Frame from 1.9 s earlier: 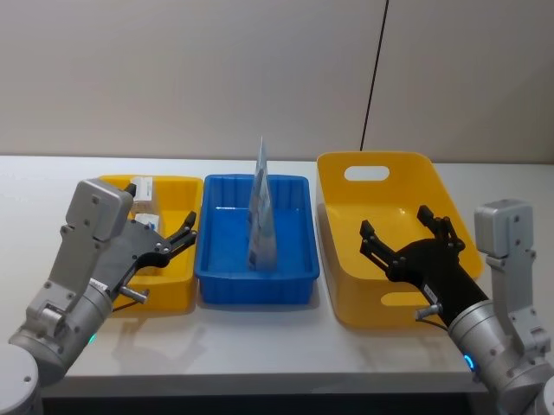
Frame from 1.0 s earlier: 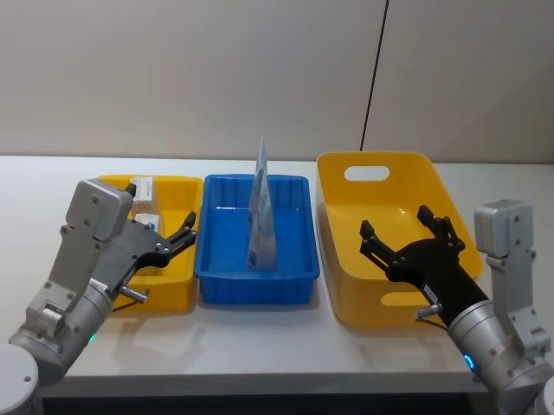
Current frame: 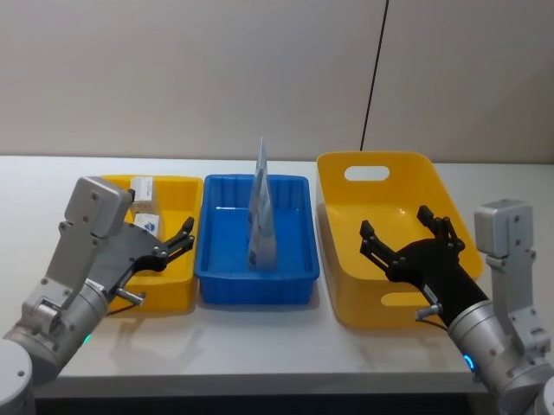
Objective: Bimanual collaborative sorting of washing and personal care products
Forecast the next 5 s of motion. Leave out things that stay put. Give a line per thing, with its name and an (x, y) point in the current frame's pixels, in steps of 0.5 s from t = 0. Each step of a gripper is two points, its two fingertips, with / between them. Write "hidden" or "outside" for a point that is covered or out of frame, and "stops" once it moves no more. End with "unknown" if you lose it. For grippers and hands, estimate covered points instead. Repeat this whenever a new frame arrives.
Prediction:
white soap box with blue logo: (145, 245) (145, 245) (145, 245) (145, 245) (145, 245) (145, 245) (145, 244) (144, 242) (142, 236) (136, 212) (145, 184)
robot's left gripper: (133, 193)/(188, 221) (115, 208)/(170, 231) (108, 210)/(161, 229) (113, 211)/(163, 228) (120, 220)/(169, 234) (125, 227)/(173, 241) (129, 233)/(164, 243) (136, 237)/(155, 243) (132, 230)/(150, 236) (121, 201)/(140, 210) (133, 172)/(152, 185)

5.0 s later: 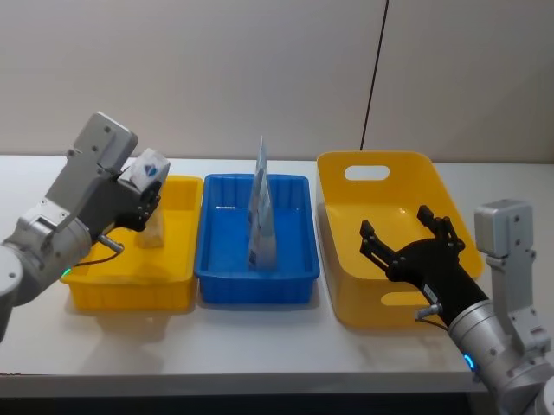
white soap box with blue logo: (145, 184) (167, 173) (192, 170) (224, 178) (263, 197) (297, 222) (309, 232) (308, 234) (306, 236) (293, 242) (268, 251)
robot's left gripper: (133, 172)/(152, 185) (157, 157)/(176, 172) (186, 151)/(202, 169) (218, 157)/(231, 176) (256, 174)/(264, 195) (296, 201)/(300, 223) (305, 209)/(308, 231) (304, 211)/(307, 233) (303, 212)/(307, 234) (292, 218)/(295, 240) (263, 228)/(264, 249)
robot's right gripper: (365, 223)/(421, 207) (365, 223)/(421, 207) (365, 223)/(421, 207) (365, 223)/(421, 207) (365, 223)/(421, 207) (365, 223)/(421, 207) (365, 223)/(421, 207) (364, 223)/(420, 206) (355, 212)/(408, 190) (359, 205)/(404, 174) (369, 203)/(410, 169)

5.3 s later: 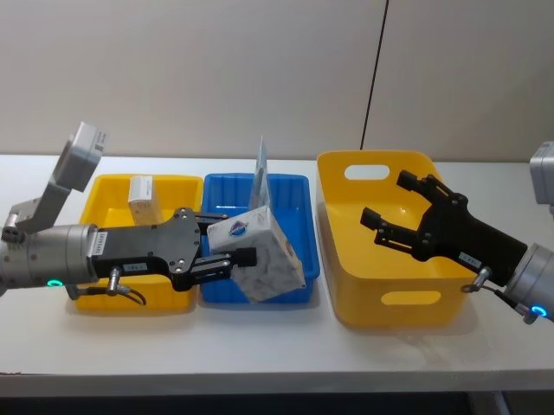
robot's left gripper: (254, 231)/(255, 252) (248, 233)/(249, 254) (246, 233)/(247, 254) (246, 233)/(247, 254) (246, 233)/(247, 254) (246, 233)/(247, 254) (246, 233)/(247, 254) (246, 233)/(246, 254) (247, 227)/(248, 261) (245, 217)/(247, 273) (245, 217)/(247, 273)
robot's right gripper: (365, 211)/(402, 173) (347, 238)/(375, 191) (312, 272)/(328, 215) (278, 288)/(290, 226) (259, 282)/(271, 222) (243, 286)/(254, 226) (237, 279)/(243, 240) (238, 273)/(241, 250) (238, 272)/(241, 250) (237, 272)/(241, 250) (241, 276)/(244, 254)

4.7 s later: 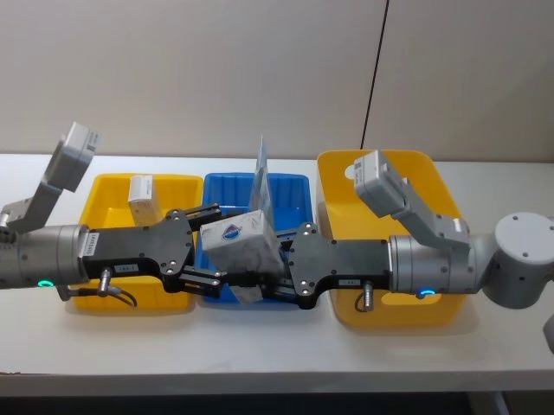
white soap box with blue logo: (247, 257) (255, 262) (288, 246) (320, 230) (351, 213) (380, 197) (405, 192) (428, 194) (432, 201) (415, 221) (405, 234)
robot's right gripper: (237, 273)/(241, 251) (246, 279)/(248, 257) (268, 271)/(271, 249) (304, 247)/(309, 228) (343, 221)/(352, 204) (370, 204)/(382, 191) (396, 197)/(411, 185) (423, 197)/(440, 188) (430, 210)/(449, 203) (408, 211)/(436, 202) (394, 204)/(446, 190)

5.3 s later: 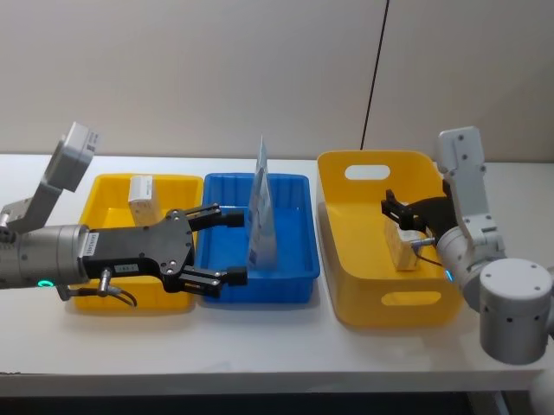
robot's right gripper: (391, 193)/(445, 181) (385, 202)/(441, 191) (370, 222)/(426, 209) (327, 236)/(381, 220) (285, 240)/(338, 223) (262, 237)/(316, 221) (248, 235)/(302, 221) (249, 226)/(304, 212) (248, 216)/(301, 202) (235, 213)/(288, 195) (237, 209)/(288, 189)

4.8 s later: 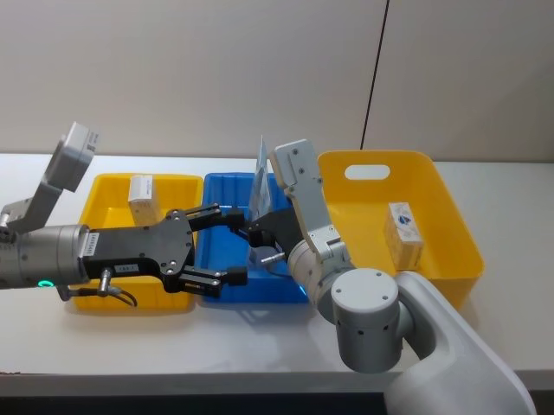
light blue refill pouch: (262, 224) (262, 224) (261, 224) (259, 225) (259, 219) (265, 198) (280, 169) (322, 143) (370, 139) (392, 180) (410, 258)
robot's right gripper: (235, 209)/(287, 190) (242, 208)/(283, 192) (254, 205)/(272, 199) (261, 204)/(263, 203) (262, 198)/(263, 197) (272, 170)/(274, 169) (290, 142)/(292, 141) (337, 115)/(339, 115) (389, 106)/(391, 106) (401, 140)/(403, 139) (380, 171)/(405, 166)

